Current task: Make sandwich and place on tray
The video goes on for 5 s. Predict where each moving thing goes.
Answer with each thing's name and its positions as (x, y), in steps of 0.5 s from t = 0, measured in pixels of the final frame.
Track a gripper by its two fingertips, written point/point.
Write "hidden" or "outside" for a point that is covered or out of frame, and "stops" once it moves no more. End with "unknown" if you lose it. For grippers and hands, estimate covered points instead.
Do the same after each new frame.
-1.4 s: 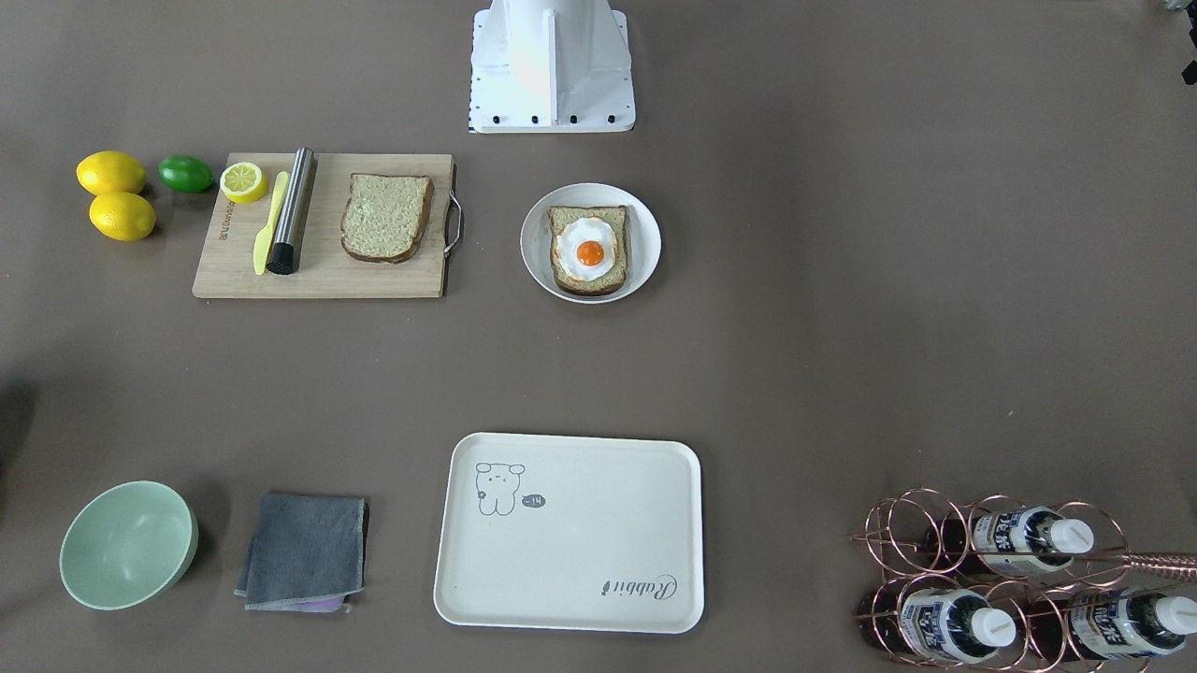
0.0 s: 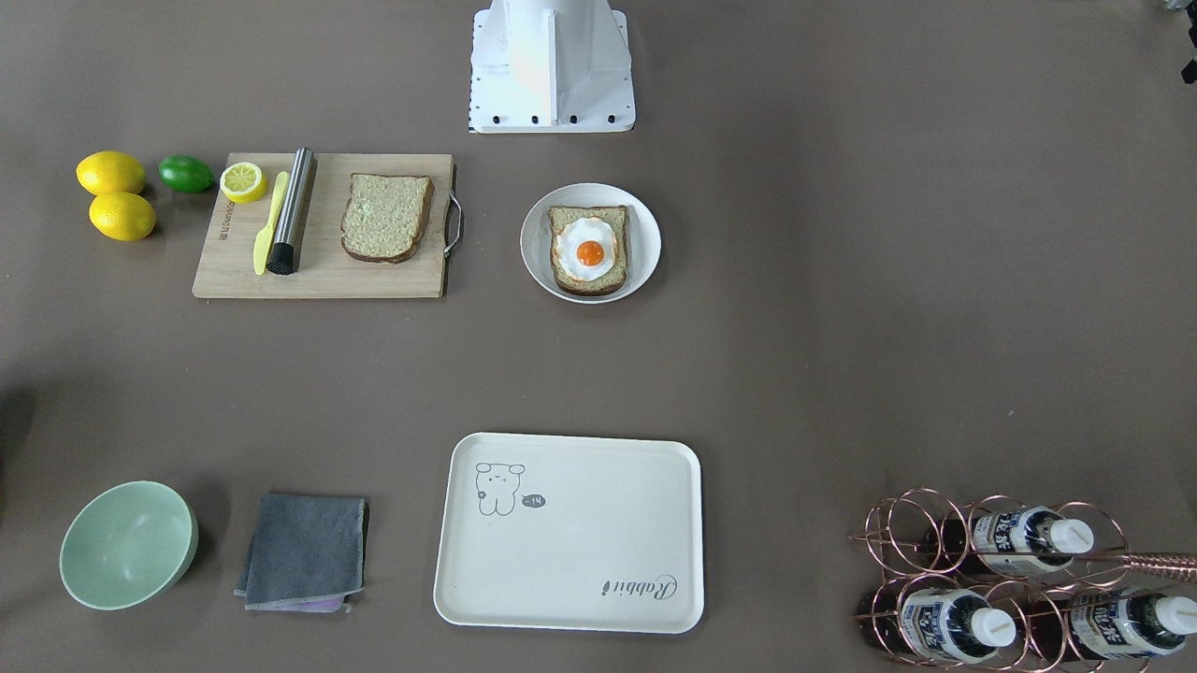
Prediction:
plain bread slice: (385, 217) (385, 217) (385, 217) (385, 217) (385, 217) (385, 217) (385, 217) (385, 217) (386, 217) (417, 214) (447, 212)
robot's right gripper: outside (7, 222)/outside (152, 241)/(87, 248) (270, 238)/(213, 242) (343, 229)/(293, 232) (372, 224)/(332, 227) (370, 223)/(335, 225) (371, 225)/(338, 227) (364, 226)/(343, 227) (363, 222)/(358, 223) (403, 215)/(398, 215)

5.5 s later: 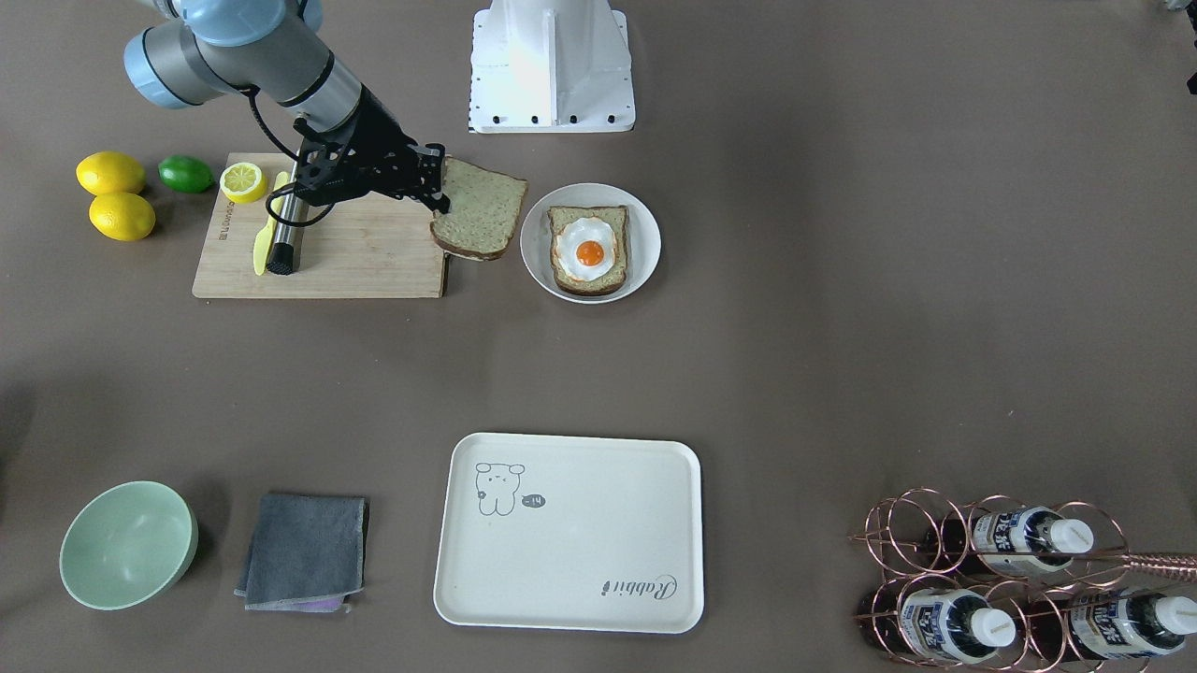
plain bread slice: (479, 209) (551, 209) (591, 218) (595, 236) stops
robot's left gripper: outside outside outside outside outside outside outside outside (1155, 154)/(1090, 142) (993, 191)/(932, 178) (872, 216)/(812, 207)
robot's right gripper: (488, 207)/(485, 207) (555, 208)/(552, 209) (570, 231)/(566, 232) (565, 241)/(561, 242) (564, 242)/(561, 243) (568, 243)/(559, 246) (583, 235)/(532, 250) (525, 251)/(469, 266) (447, 253)/(387, 264) (329, 268)/(264, 278) (203, 273)/(133, 283)

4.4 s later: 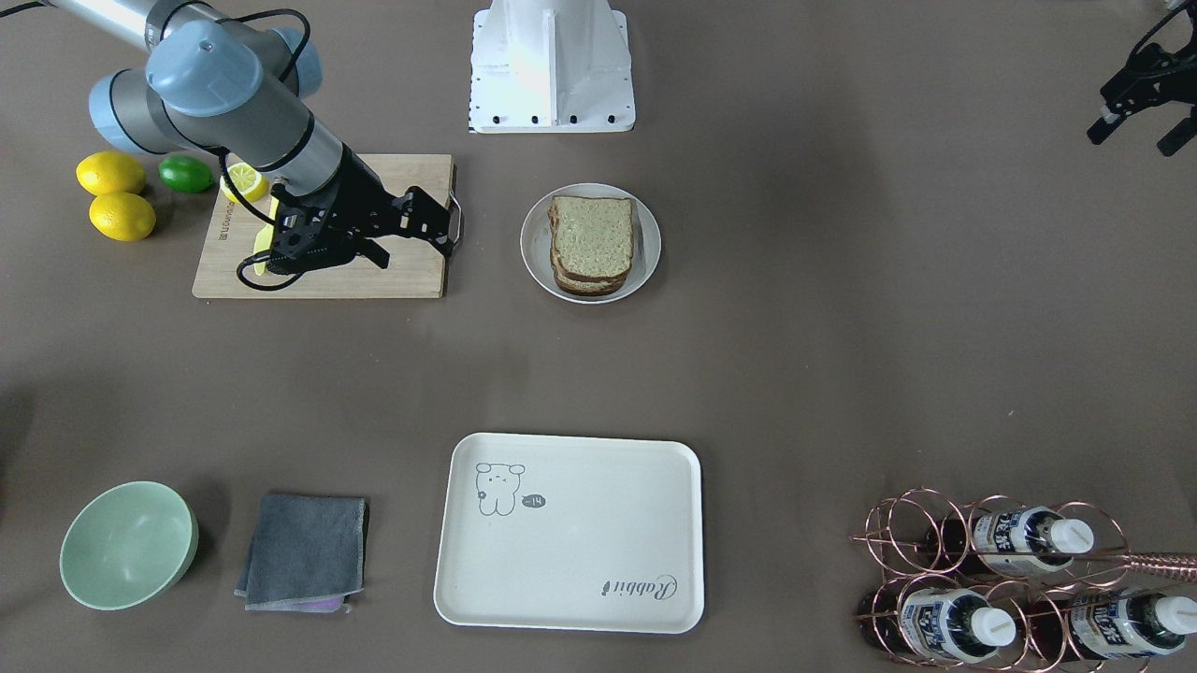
robot's left gripper: (1011, 187)/(951, 173) (879, 215)/(819, 206) (825, 232)/(764, 227) (751, 240)/(694, 236) (697, 234)/(646, 230) (680, 241)/(652, 239) (676, 245)/(649, 243) (668, 242)/(644, 241) (664, 243)/(647, 242) (647, 242)/(645, 242) (653, 258)/(651, 258)
robot's right gripper: (344, 266)/(280, 276) (213, 274)/(143, 284) (159, 270)/(87, 280) (142, 266)/(70, 275) (136, 265)/(64, 273) (134, 265)/(62, 274) (133, 264)/(61, 272) (131, 261)/(59, 269) (127, 256)/(55, 264) stops

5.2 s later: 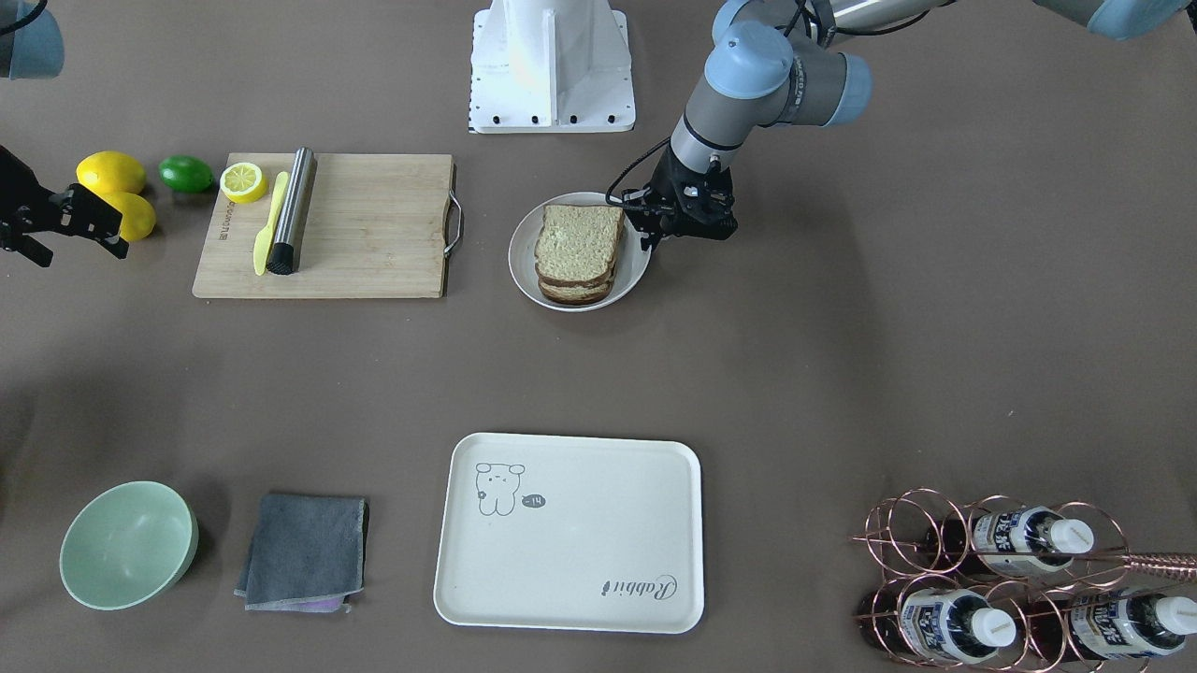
plain bread slice: (578, 245) (586, 288) (594, 332) (584, 395) (572, 461) (572, 495) (576, 516) (579, 530) (580, 538) stops
white round plate: (580, 252) (587, 294) (594, 336) (585, 397) (574, 461) (574, 495) (578, 516) (579, 529) stops
toast slice with egg: (574, 258) (583, 301) (592, 343) (583, 405) (572, 470) (571, 504) (575, 524) (577, 536) (578, 542) hidden hidden
robot's left gripper: (657, 269)/(655, 269) (664, 305)/(662, 305) (670, 344)/(668, 344) (663, 403)/(660, 403) (656, 457)/(654, 457) (658, 489)/(656, 489) (661, 506)/(659, 506) (665, 518)/(663, 519) (680, 514)/(629, 521) (729, 464)/(663, 469) (856, 380)/(789, 373)
robot's right gripper: (124, 253)/(52, 261) (123, 253)/(51, 262) (126, 253)/(54, 262) (131, 254)/(58, 264) (139, 257)/(66, 268) (142, 258)/(69, 269) (147, 257)/(75, 269) (155, 259)/(84, 271) (162, 262)/(91, 275) (157, 267)/(85, 279) (106, 275)/(30, 284)

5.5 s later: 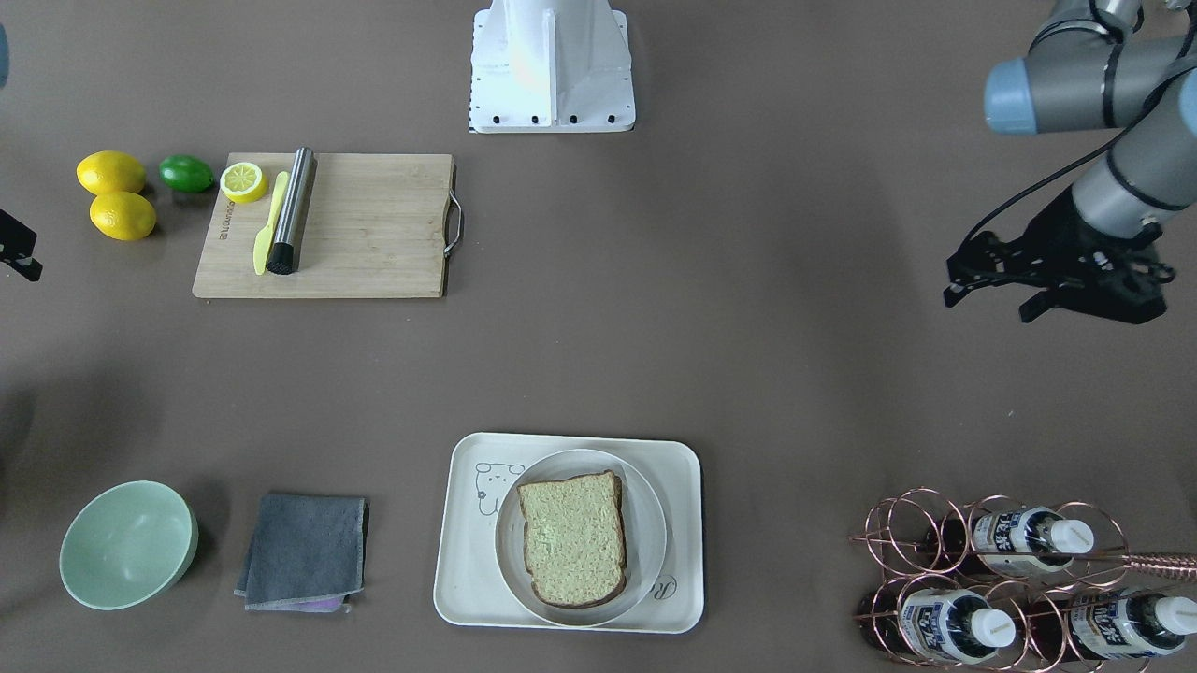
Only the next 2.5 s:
robot's left gripper: (1100, 290)/(1027, 273) outside outside outside outside outside
robot's right gripper: (1, 278)/outside outside outside outside outside outside

